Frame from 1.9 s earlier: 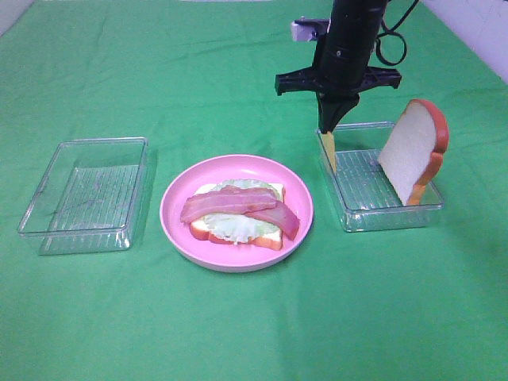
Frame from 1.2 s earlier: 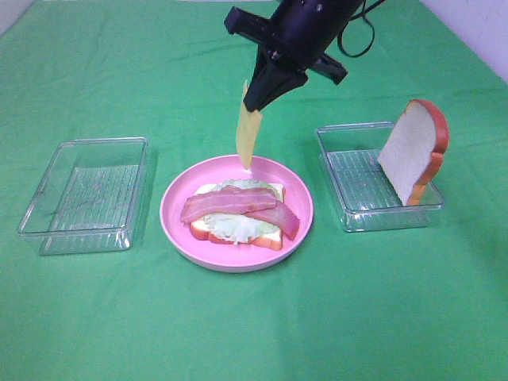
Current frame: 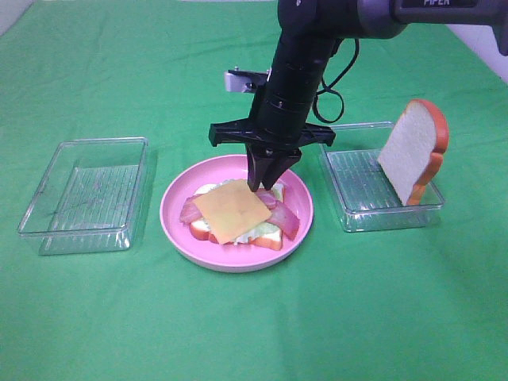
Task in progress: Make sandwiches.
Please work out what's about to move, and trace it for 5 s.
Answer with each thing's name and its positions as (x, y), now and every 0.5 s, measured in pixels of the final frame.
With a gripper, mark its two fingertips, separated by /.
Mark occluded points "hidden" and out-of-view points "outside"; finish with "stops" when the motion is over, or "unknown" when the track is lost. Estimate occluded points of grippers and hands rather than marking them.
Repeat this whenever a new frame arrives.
white bread slice with brown crust: (414, 151) (414, 151) (414, 151) (414, 151) (412, 151) (410, 151) (396, 134) (341, 105) (246, 142) (208, 172) (200, 191)
black robot gripper: (253, 190)/(268, 189) (312, 140)/(348, 135) (371, 90)/(428, 82) (413, 86)/(476, 84) (415, 112)/(460, 109) (416, 132)/(438, 127) (405, 113)/(426, 110) (356, 82)/(376, 84) (260, 121)/(279, 126) (227, 160)/(242, 168) (223, 187)/(237, 196)

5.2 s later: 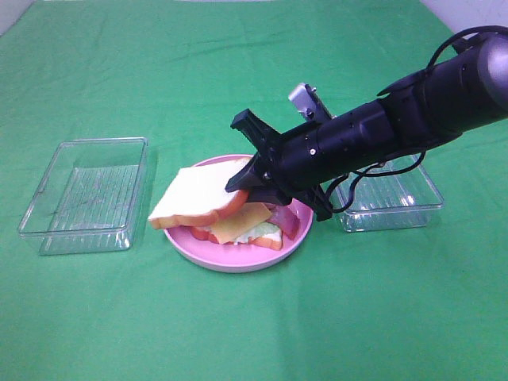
white bread slice with brown crust: (202, 193) (215, 195) (219, 198) (223, 202) stops
black robot gripper: (225, 190)/(240, 199) (239, 190)/(252, 199) (264, 190)/(294, 197) (290, 191)/(338, 195) outside outside outside outside outside outside outside

